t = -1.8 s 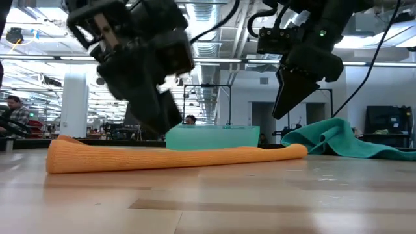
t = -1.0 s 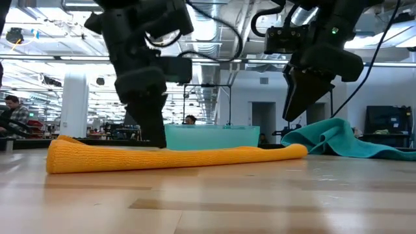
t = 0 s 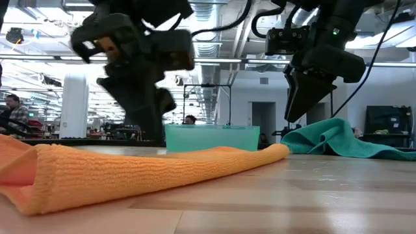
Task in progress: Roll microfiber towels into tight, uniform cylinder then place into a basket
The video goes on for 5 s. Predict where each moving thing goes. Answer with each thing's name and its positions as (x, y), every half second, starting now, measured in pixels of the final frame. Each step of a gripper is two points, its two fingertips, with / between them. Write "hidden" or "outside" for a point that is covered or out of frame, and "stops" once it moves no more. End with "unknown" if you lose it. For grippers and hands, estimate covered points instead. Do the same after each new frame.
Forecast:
orange microfiber towel: (133, 170) (134, 170) (135, 170) (135, 170) (130, 172) (120, 175) (120, 175) (120, 175) (120, 175) (164, 168) (153, 170)
robot's left gripper: (167, 141)/(161, 137) (211, 124)/(209, 125) (203, 148)/(202, 149) (199, 161)/(200, 162) (183, 165)/(189, 164) (169, 124)/(172, 126) (143, 85)/(145, 88) (132, 92)/(134, 96) (134, 97)/(137, 101) (137, 99)/(139, 103) (145, 106)/(147, 109)
robot's right gripper: (290, 122)/(287, 120) (298, 123)/(295, 122) (299, 123)/(297, 121) (299, 124)/(297, 122) (300, 124)/(297, 122) (296, 123)/(293, 121) (266, 108)/(265, 108) (238, 122)/(238, 120) (238, 156)/(238, 153) (252, 160)/(252, 157) (261, 162)/(259, 156)

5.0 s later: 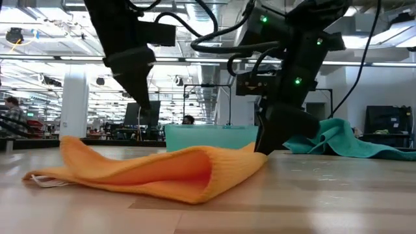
orange microfiber towel: (153, 170) (149, 172) (154, 171) (174, 167) (194, 164) (198, 163) (244, 168) (283, 176) stops
robot's left gripper: (145, 106)/(147, 109) (163, 131)/(160, 133) (203, 160)/(197, 161) (217, 158)/(224, 156) (234, 150)/(238, 146) (212, 153)/(217, 152) (235, 169)/(240, 166) (255, 152)/(262, 146) (249, 52)/(249, 44) (213, 90)/(193, 93) (220, 124)/(206, 129)
robot's right gripper: (261, 162)/(259, 156) (274, 136)/(270, 132) (297, 87)/(291, 86) (297, 85)/(292, 84) (292, 90)/(288, 88) (294, 90)/(290, 88) (312, 91)/(307, 90) (339, 84)/(329, 83) (352, 61)/(338, 63) (403, 34)/(367, 43) (365, 104)/(334, 100)

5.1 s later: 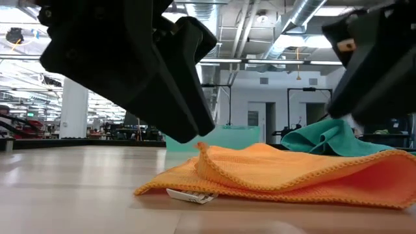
orange microfiber towel: (283, 176) (283, 176) (283, 176) (283, 177) (283, 177) (283, 176) (277, 173) (274, 141) (271, 99) (261, 97) (249, 117)
robot's left gripper: (216, 127)/(202, 132) (219, 127)/(203, 132) (224, 163)/(200, 185) (213, 181)/(195, 202) (210, 186)/(199, 199) (208, 191)/(204, 196) (205, 188)/(204, 190) (195, 139)/(194, 140) (185, 38)/(183, 38) outside (210, 61)/(210, 61)
robot's right gripper: (364, 121)/(333, 114) (348, 117)/(309, 111) (386, 133)/(326, 127) outside/(350, 149) outside/(370, 155) outside/(378, 198) outside/(415, 204) outside/(415, 155) outside (380, 9)/(376, 10) (305, 87)/(305, 87)

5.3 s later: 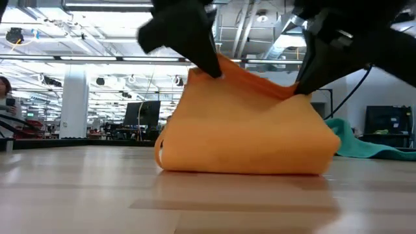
orange microfiber towel: (244, 127) (238, 134) (237, 138) (235, 141) (234, 145) (233, 150) (233, 155) stops
robot's left gripper: (218, 74)/(218, 75) (221, 89)/(221, 90) (222, 108)/(222, 109) (223, 114)/(223, 114) (223, 112)/(223, 117) (223, 115)/(223, 123) (199, 101)/(198, 110) (181, 63)/(179, 71) outside (138, 13)/(139, 19) (156, 58)/(157, 58)
robot's right gripper: (298, 97)/(298, 96) (297, 115)/(297, 114) (291, 124)/(291, 124) (289, 128)/(289, 127) (290, 131)/(289, 128) (292, 132)/(290, 121) (326, 107)/(324, 93) (348, 65)/(346, 56) outside outside (345, 2)/(345, 5)

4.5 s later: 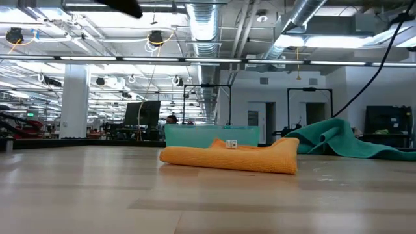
orange microfiber towel: (233, 157) (233, 157) (233, 157) (233, 157) (233, 157) (233, 157) (233, 157) (233, 157) (236, 156) (245, 156) (249, 156)
robot's left gripper: (138, 13)/(139, 19) (156, 58)/(157, 58) (202, 47)/(201, 45) (218, 103)/(218, 102) (210, 130)/(211, 129) (204, 134)/(203, 133) (192, 145)/(191, 144) (186, 148)/(185, 145) (181, 149)/(182, 145) (176, 151)/(177, 146) (191, 133)/(192, 128)
robot's right gripper: outside (345, 2)/(345, 5) (333, 47)/(335, 46) (302, 85)/(302, 84) (278, 112)/(279, 114) (281, 118)/(279, 123) (282, 132)/(281, 135) (281, 134)/(282, 137) (286, 140)/(287, 142) (287, 147)/(291, 148) (288, 146)/(291, 146)

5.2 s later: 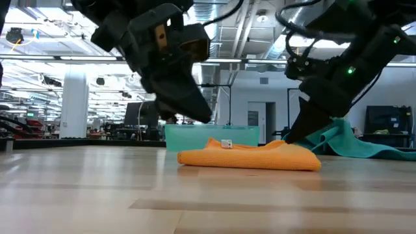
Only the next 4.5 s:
orange microfiber towel: (250, 156) (250, 156) (250, 156) (242, 157) (246, 157) (239, 156) (263, 155) stops
robot's left gripper: (213, 118)/(214, 115) (215, 120)/(216, 117) (223, 146)/(224, 145) (208, 164)/(211, 161) (235, 138)/(238, 134) (197, 121)/(197, 122) (198, 121)/(197, 122) (207, 117)/(207, 117) (211, 114)/(212, 115) (221, 111)/(220, 113)
robot's right gripper: (286, 142)/(288, 141) (282, 133)/(283, 133) (281, 132)/(283, 132) (282, 133)/(283, 132) (285, 135)/(286, 135) (280, 165)/(277, 162) (293, 146)/(290, 143) (311, 105)/(305, 105) (337, 104)/(327, 102) (324, 101)/(315, 100)

